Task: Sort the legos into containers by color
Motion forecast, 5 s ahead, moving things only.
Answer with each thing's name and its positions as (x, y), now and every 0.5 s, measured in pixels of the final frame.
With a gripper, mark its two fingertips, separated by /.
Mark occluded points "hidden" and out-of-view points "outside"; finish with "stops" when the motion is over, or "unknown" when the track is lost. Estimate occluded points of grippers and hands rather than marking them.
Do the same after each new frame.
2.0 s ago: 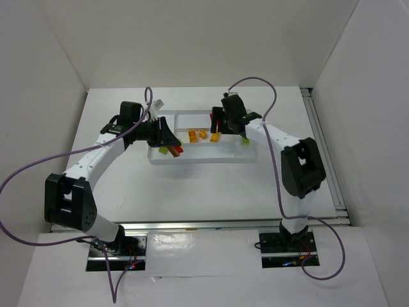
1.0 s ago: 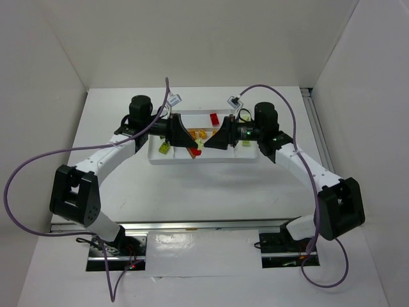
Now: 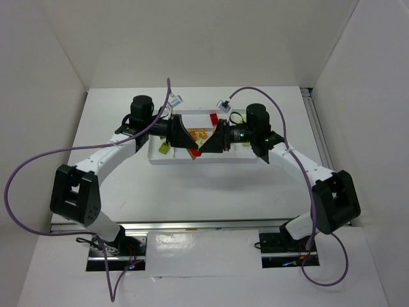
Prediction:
brown lego plate: (192, 153) (192, 153) (192, 152) (191, 150) (190, 148) (187, 148) (188, 148) (192, 145) (192, 145) (191, 145) (190, 142)
red lego brick: (196, 152) (196, 152) (196, 151) (195, 148) (194, 146) (191, 146) (191, 146) (196, 143) (195, 143) (195, 143) (193, 138)
pale green lego piece: (200, 145) (200, 145) (199, 143) (202, 137) (214, 127) (237, 129) hidden hidden hidden hidden hidden
robot's left gripper: (198, 145)/(198, 147) (198, 145)/(198, 147) (198, 145)/(198, 148) (197, 145)/(198, 147) (195, 143)/(196, 145) (190, 144)/(194, 144) (190, 144)/(194, 144) (197, 140)/(197, 141) stops
robot's right gripper: (199, 150)/(200, 148) (198, 149)/(200, 148) (198, 147)/(200, 145) (199, 145)/(201, 143) (211, 134)/(214, 133) (236, 135)/(243, 136) (237, 129)/(252, 131) (211, 136)/(221, 133) (197, 151)/(201, 147) (195, 147)/(197, 145) (194, 146)/(195, 144)

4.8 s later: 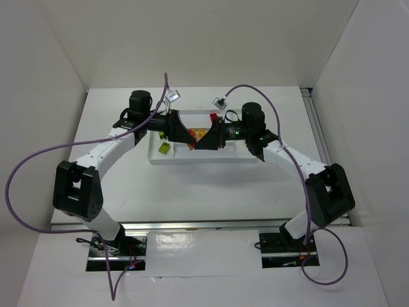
brown lego plate: (190, 145) (189, 140) (192, 135) (192, 135) (192, 137) (189, 137) (186, 137) (180, 140) (174, 144) (185, 148) (194, 151)
red lego brick: (194, 142) (192, 134) (195, 132) (196, 133) (196, 134) (202, 123) (208, 110) (207, 112) (201, 121) stops
robot's left gripper: (196, 141)/(196, 142) (195, 140)/(196, 142) (193, 138)/(195, 140) (193, 136)/(194, 138) (193, 136)/(194, 138) (193, 136)/(194, 137) (188, 137)/(189, 137) (173, 140)/(177, 139) (170, 141)/(175, 140) (184, 147)/(190, 147) (190, 146)/(198, 145)
robot's right gripper: (194, 146)/(195, 144) (194, 144)/(196, 143) (199, 141)/(201, 140) (199, 141)/(201, 140) (199, 143)/(201, 141) (200, 142)/(202, 141) (210, 127)/(213, 127) (199, 118)/(205, 119) (195, 119)/(209, 120) (218, 123)/(236, 124) (237, 133)/(255, 135)

